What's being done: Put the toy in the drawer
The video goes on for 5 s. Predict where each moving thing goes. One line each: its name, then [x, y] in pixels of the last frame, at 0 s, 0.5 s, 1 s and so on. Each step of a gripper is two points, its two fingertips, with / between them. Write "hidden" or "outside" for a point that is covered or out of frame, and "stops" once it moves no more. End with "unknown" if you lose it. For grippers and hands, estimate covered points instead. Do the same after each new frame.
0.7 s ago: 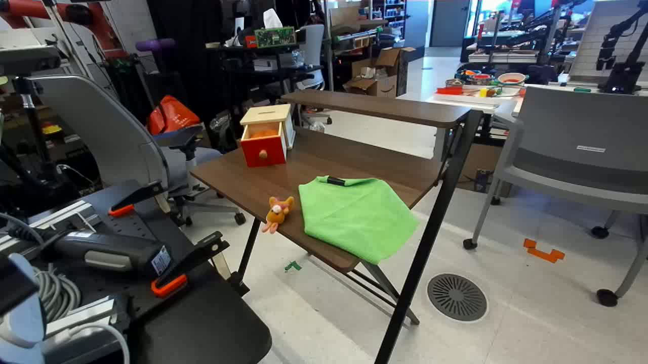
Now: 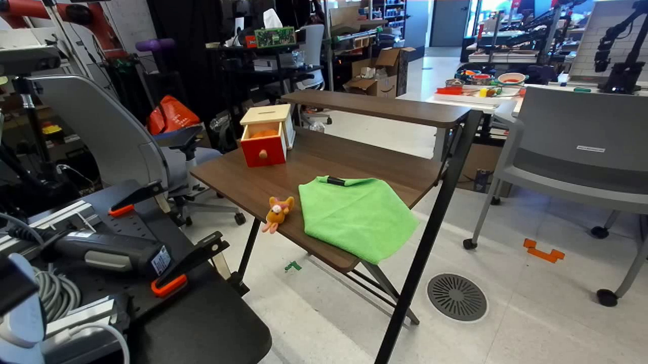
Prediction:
orange plush toy: [277, 213] [277, 213] [277, 213] [277, 213] [277, 213] [277, 213] [276, 212] [272, 209] [267, 207] stops
gripper: outside outside outside outside [222, 116]/[218, 102] [262, 190]/[258, 168] [282, 211]/[278, 189] [283, 213]/[281, 200] [284, 190]/[284, 189] [277, 190]/[276, 182] [268, 198]/[265, 180]

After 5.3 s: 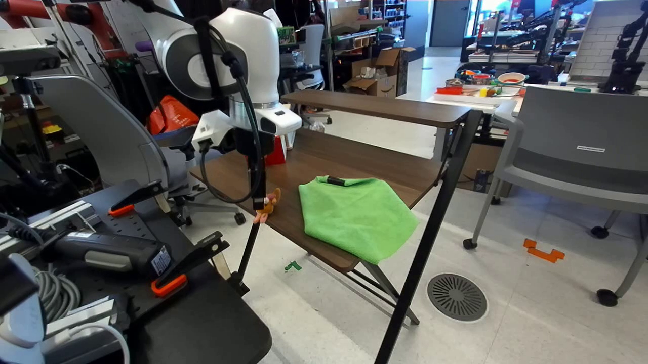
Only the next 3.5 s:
orange plush toy: [266, 205] [270, 205] [277, 204] [282, 184] [287, 160] [271, 130] [255, 118] [256, 127]
gripper: [259, 208]/[256, 188] [258, 216]/[257, 207] [261, 212]/[261, 212] [265, 206]/[265, 206] [272, 164]/[272, 164] [258, 135]/[258, 135] [244, 123]/[244, 123] [245, 134]/[245, 134]

